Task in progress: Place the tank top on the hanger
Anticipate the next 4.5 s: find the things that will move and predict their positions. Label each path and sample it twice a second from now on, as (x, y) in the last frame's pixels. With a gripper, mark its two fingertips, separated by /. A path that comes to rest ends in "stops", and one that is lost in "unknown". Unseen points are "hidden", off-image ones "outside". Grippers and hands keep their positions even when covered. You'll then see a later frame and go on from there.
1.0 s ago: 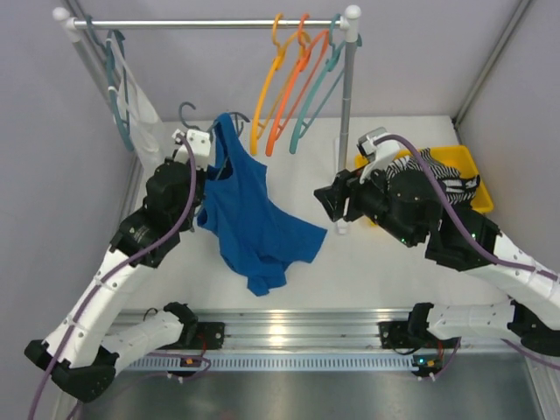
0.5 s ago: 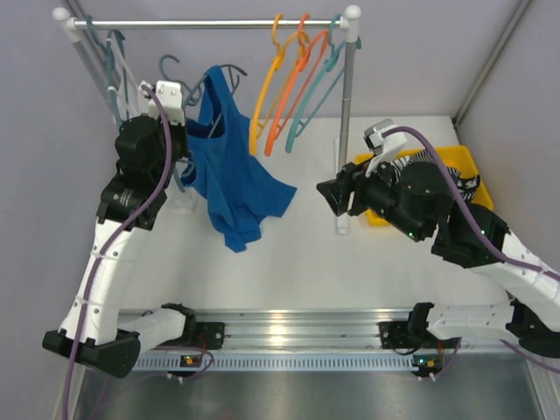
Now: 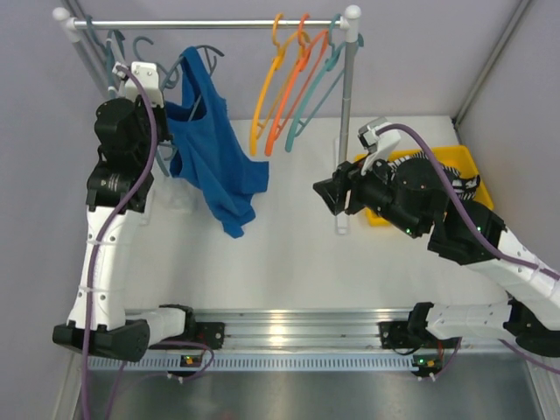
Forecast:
blue tank top: (213, 149) (202, 135) (198, 128) (193, 123) (191, 128) (189, 131) (183, 136) (180, 134) (178, 132) (178, 130)
gray-blue plastic hanger: (178, 101) (169, 88) (167, 75) (164, 71) (160, 77) (154, 80) (147, 83) stops
robot's left gripper: (156, 108)/(160, 108) (144, 96)/(149, 96) (145, 82)/(149, 82) (140, 76)/(144, 76) (141, 85)/(145, 86) (134, 88)/(142, 89) (115, 85)/(138, 85) (120, 80)/(148, 81) (181, 127)/(203, 130) (236, 206)/(253, 211)
robot's right gripper: (316, 183)/(332, 174) (314, 187)/(330, 177) (308, 195)/(323, 184) (300, 198)/(314, 187) (294, 201)/(308, 190) (291, 203)/(305, 192) (291, 203)/(304, 193) (295, 204)/(309, 194) (317, 209)/(332, 201) (341, 230)/(358, 224)

